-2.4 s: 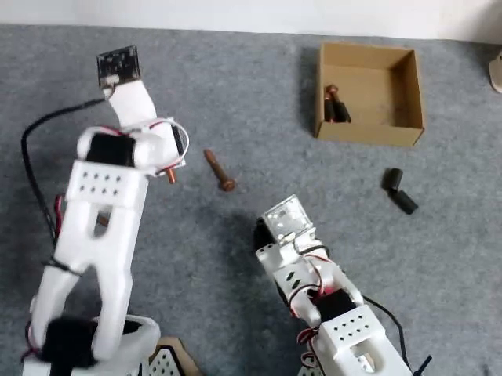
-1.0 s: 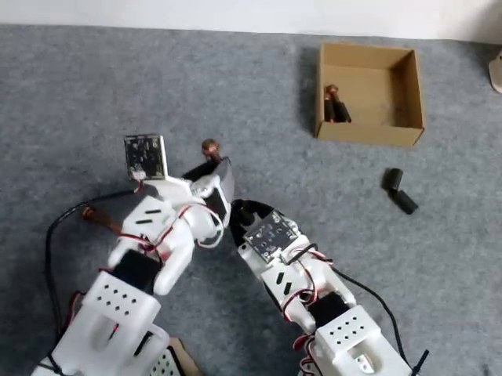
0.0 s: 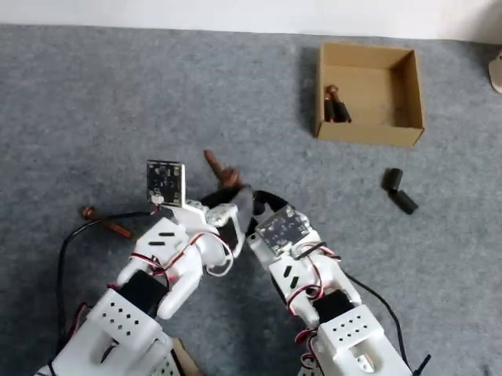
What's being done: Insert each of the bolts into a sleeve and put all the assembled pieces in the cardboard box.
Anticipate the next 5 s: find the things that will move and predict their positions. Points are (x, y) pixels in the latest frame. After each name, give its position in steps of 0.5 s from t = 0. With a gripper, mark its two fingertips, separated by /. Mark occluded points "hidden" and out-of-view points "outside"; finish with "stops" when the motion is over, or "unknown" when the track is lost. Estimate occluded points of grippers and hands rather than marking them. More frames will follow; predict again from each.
copper bolt: (239, 194) (264, 207) (299, 215) hidden hidden (362, 114) (361, 90) (355, 92) (350, 103) hidden (361, 108)
black sleeve: (257, 206) (263, 205) (298, 215) (314, 192) hidden hidden hidden hidden hidden hidden (361, 108)
left gripper: (237, 187)/(248, 186) (239, 198)/(276, 213) (221, 196)/(282, 200) stops
right gripper: (248, 200)/(260, 193) (250, 197)/(265, 190) (287, 210)/(303, 206) (304, 186)/(318, 182) (330, 150)/(343, 146) (356, 113)/(369, 110) (355, 90)/(368, 88) (349, 93)/(362, 91) (346, 102)/(362, 99) (355, 89)/(374, 85) (366, 102)/(391, 98)

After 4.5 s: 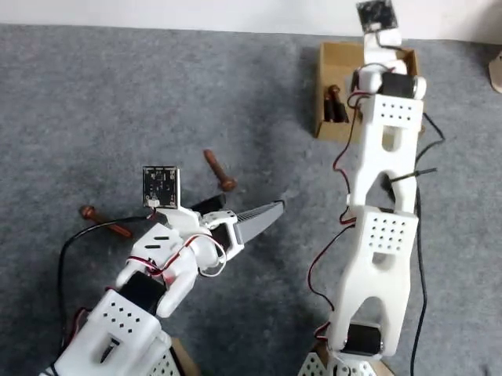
copper bolt: hidden (361, 108) (355, 108) (352, 108) stops
black sleeve: hidden (361, 108) (355, 108) (352, 108) stops
left gripper: (224, 197)/(284, 203) (224, 197)/(284, 203) (224, 197)/(284, 203) (224, 197)/(284, 203) (224, 197)/(284, 203) (224, 197)/(284, 203) (224, 197)/(284, 203) (224, 197)/(284, 203) (224, 197)/(284, 203) (224, 197)/(284, 203) (215, 193)/(275, 195)
right gripper: (355, 89)/(374, 85) (366, 102)/(391, 98) (431, 145)/(453, 149) (405, 159)/(429, 163) (385, 173)/(409, 179) (383, 177)/(406, 183) (384, 175)/(407, 181) (387, 171)/(408, 177) (387, 174)/(404, 179) (388, 174)/(403, 178) (385, 169)/(398, 172)

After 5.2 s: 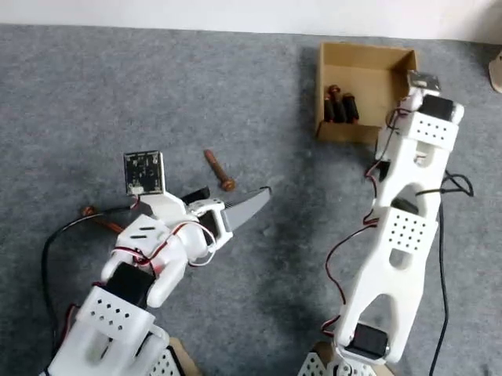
black sleeve: hidden (372, 161) (360, 183) (354, 208) (354, 230) (353, 240) hidden (323, 229) (323, 227) (323, 222) (323, 222)
left gripper: (209, 190)/(270, 190) (192, 190)/(255, 186) (172, 185)/(221, 211) (161, 180)/(187, 229) (159, 170)/(170, 220) (152, 166)/(189, 192) (153, 176)/(212, 176) (163, 181)/(218, 168) (181, 186)/(225, 165) (198, 184)/(229, 169) (194, 183)/(214, 172)
right gripper: (382, 166)/(395, 168) (366, 153)/(380, 154) (353, 177)/(367, 175) (346, 202)/(360, 199) (346, 225)/(360, 222) (335, 232)/(349, 230) (317, 226)/(334, 225) (313, 222)/(332, 220) (313, 220)/(333, 218) (314, 215)/(333, 214) (314, 215)/(333, 214)

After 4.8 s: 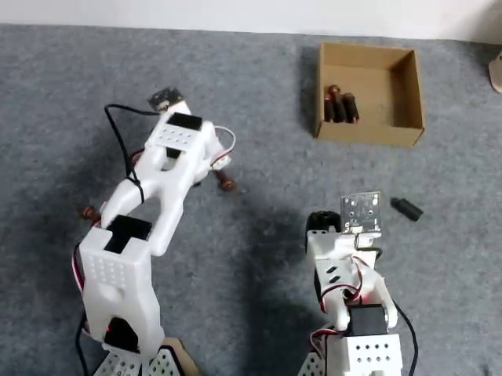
copper bolt: (220, 171) (203, 176) (198, 178) (194, 181) (182, 186) (177, 188) (177, 193) stops
left gripper: (194, 183)/(219, 169) (195, 181)/(207, 175) (195, 183)/(203, 177) (193, 185)/(198, 178) (188, 187)/(182, 179) (184, 184)/(174, 179) (186, 181)/(161, 172) (171, 183)/(164, 156) (158, 193)/(188, 179) (149, 174)/(184, 165) (152, 184)/(189, 185)

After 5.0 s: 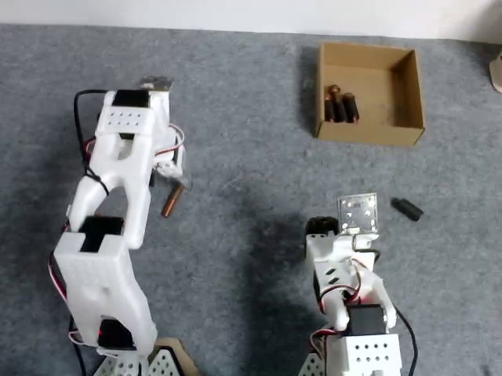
copper bolt: (177, 193) (182, 191) (187, 189) (195, 183) (208, 164) (217, 158) (224, 162) (235, 171) (248, 186) (252, 193) (257, 198)
black sleeve: (322, 227) (322, 227) (321, 227) (313, 227) (286, 218) (278, 209) (277, 208) (271, 208) (260, 213) (260, 214) (264, 213)
left gripper: (152, 184)/(189, 185) (169, 182)/(192, 185) (184, 181)/(195, 184) (191, 174)/(202, 176) (202, 151)/(213, 151) (209, 144)/(222, 144) (212, 147)/(228, 145) (219, 154)/(235, 150) (232, 164)/(247, 161) (236, 172)/(253, 170) (239, 175)/(260, 175)
right gripper: (312, 220)/(331, 219) (312, 220)/(331, 219) (312, 220)/(331, 219) (304, 220)/(322, 217) (275, 211)/(292, 205) (266, 202)/(282, 195) (265, 201)/(281, 194) (258, 201)/(274, 192) (248, 207)/(263, 195) (249, 208)/(262, 196) (253, 206)/(267, 195)

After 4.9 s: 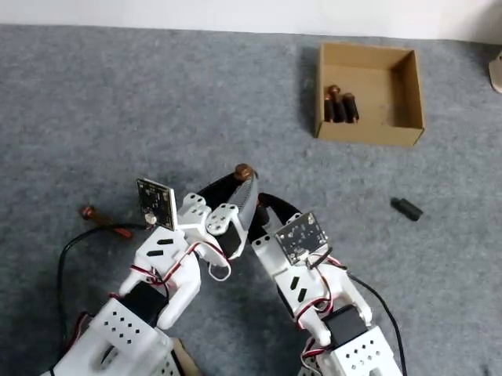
copper bolt: (254, 196) (271, 207) (297, 205) (313, 205) (328, 205) hidden hidden (377, 122) (378, 99) (379, 85) hidden
black sleeve: (262, 213) (274, 211) (299, 207) (313, 205) (327, 204) hidden hidden hidden hidden hidden hidden
left gripper: (238, 175)/(255, 174) (243, 175)/(278, 182) (243, 177)/(288, 190) (242, 182)/(287, 193) (241, 186)/(286, 197) (241, 187)/(287, 198) (241, 187)/(287, 198) (241, 187)/(287, 198) (240, 191)/(285, 198) stops
right gripper: (250, 207)/(264, 195) (263, 204)/(280, 193) (287, 196)/(303, 185) (302, 194)/(318, 187) (317, 192)/(333, 188) (337, 167)/(353, 166) (359, 136)/(373, 137) (373, 114)/(386, 116) (373, 95)/(386, 96) (368, 92)/(386, 94) (365, 100)/(390, 104)

